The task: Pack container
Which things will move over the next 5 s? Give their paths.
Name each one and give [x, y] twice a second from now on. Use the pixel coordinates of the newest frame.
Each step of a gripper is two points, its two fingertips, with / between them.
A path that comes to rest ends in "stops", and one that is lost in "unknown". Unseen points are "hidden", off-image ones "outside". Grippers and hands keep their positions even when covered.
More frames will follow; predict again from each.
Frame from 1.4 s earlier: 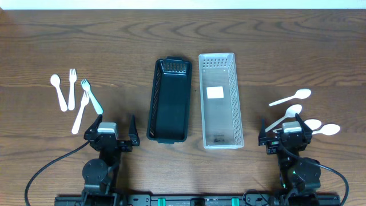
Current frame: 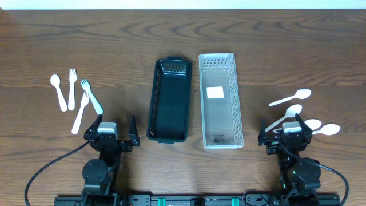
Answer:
robot's left gripper: [102, 114]/[133, 115] [102, 114]/[133, 115] [102, 114]/[133, 115] [103, 116]/[132, 116] [95, 70]/[129, 72] [119, 84]/[132, 85] [132, 100]/[133, 100] [148, 112]/[148, 112] [151, 113]/[151, 113] [150, 115]/[151, 115] [150, 117]/[150, 117]
robot's right gripper: [262, 118]/[295, 114] [262, 118]/[295, 114] [262, 118]/[295, 114] [260, 118]/[291, 115] [261, 85]/[294, 83] [256, 80]/[262, 79] [254, 92]/[255, 92] [236, 95]/[239, 94] [232, 96]/[235, 95] stops

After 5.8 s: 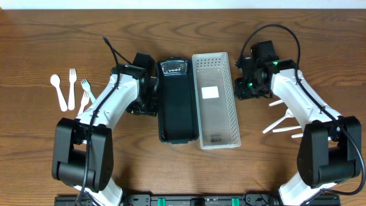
white plastic spoon: [292, 97] [292, 97] [292, 97] [292, 97] [292, 97] [290, 96] [288, 93] [285, 90] [257, 73] [221, 84] [209, 99]
robot's left gripper: [141, 109]/[155, 112] [116, 85]/[143, 90] [99, 77]/[131, 77] stops
robot's right gripper: [236, 93]/[246, 92] [267, 58]/[298, 63] [300, 60]/[315, 85] [287, 81]/[301, 101] [282, 83]/[298, 102] [281, 83]/[294, 99] [281, 85]/[290, 97] [284, 92]/[284, 92] [258, 72]/[259, 72] [215, 77]/[215, 77] [206, 98]/[218, 98]

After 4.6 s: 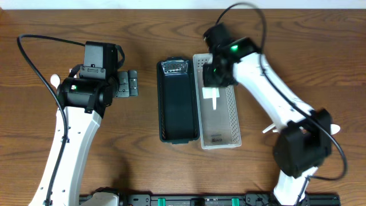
white plastic spoon: [213, 88] [208, 102] stops
white plastic spoon: [284, 118] [284, 118] [284, 118] [284, 118] [284, 118] [283, 117] [278, 106] [273, 92] [230, 94] [212, 106] [212, 109]
robot's right gripper: [213, 86]/[213, 86] [207, 95]/[219, 94] [300, 58]/[313, 70] [308, 87]/[324, 104] [279, 96]/[294, 111] [273, 104]/[287, 118] [279, 109]/[282, 112] [272, 86]/[272, 87] [221, 80]/[221, 80] [208, 99]/[216, 99] [288, 58]/[301, 68]

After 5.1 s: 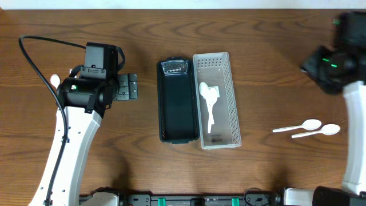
white plastic spoon: [299, 126] [299, 126] [299, 126] [296, 124] [284, 109] [254, 82] [227, 78] [219, 102] [218, 106] stops
white plastic spoon: [317, 132] [317, 132] [318, 133] [320, 138] hidden hidden hidden [328, 144] stops
robot's right gripper: [311, 68]/[324, 82] [309, 105]/[319, 121] [299, 116]/[308, 133] [293, 117]/[302, 133] [295, 122]/[295, 122] [255, 67]/[255, 68] [214, 84]/[215, 84] [215, 93]/[221, 92] [293, 73]/[326, 80] [320, 124]/[353, 144] [321, 124]/[349, 142]

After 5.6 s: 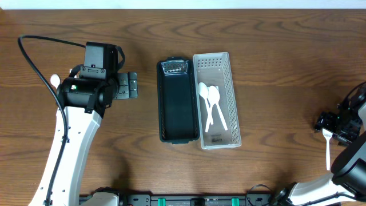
white plastic spoon: [328, 144] [327, 143] [322, 136] [318, 98] [260, 57] [223, 77] [220, 92] [221, 95] stops
robot's left gripper: [99, 80]/[131, 80] [99, 79]/[131, 80] [99, 79]/[131, 80] [99, 79]/[131, 79] [99, 79]/[131, 79] [99, 79]/[131, 79] [98, 84]/[130, 84] [42, 81]/[79, 72] [17, 91]/[47, 77] [34, 88]/[58, 75] [41, 84]/[64, 72]
robot's right gripper: [318, 132]/[341, 144] [319, 133]/[333, 140] [322, 132]/[329, 136] [320, 109]/[321, 109] [260, 40]/[260, 40] [214, 81]/[215, 80] [211, 88]/[219, 87] [229, 32]/[248, 31] [256, 47]/[275, 48] stops

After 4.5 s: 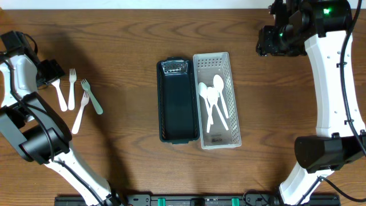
white wide-handled spoon: [59, 92] [59, 92] [59, 92] [59, 92] [59, 92] [59, 92] [59, 93] [65, 89] [99, 72] [168, 85] [176, 97]
robot's left gripper: [34, 88]/[59, 75] [40, 83]/[64, 71] [46, 86]/[68, 74] [47, 84]/[67, 75] [51, 82]/[63, 76] [52, 82]/[62, 77] [53, 81]/[60, 77] [50, 75]/[57, 72] [108, 50]/[118, 49] [169, 66]/[178, 66] [174, 83]/[181, 82]
robot's right gripper: [257, 49]/[274, 50] [256, 49]/[274, 50] [256, 49]/[274, 50] [257, 50]/[274, 51] [257, 50]/[274, 52] [258, 50]/[273, 52] [258, 50]/[273, 52] [261, 45]/[276, 46] [300, 41]/[317, 47] [303, 45]/[320, 50] [302, 48]/[320, 52]

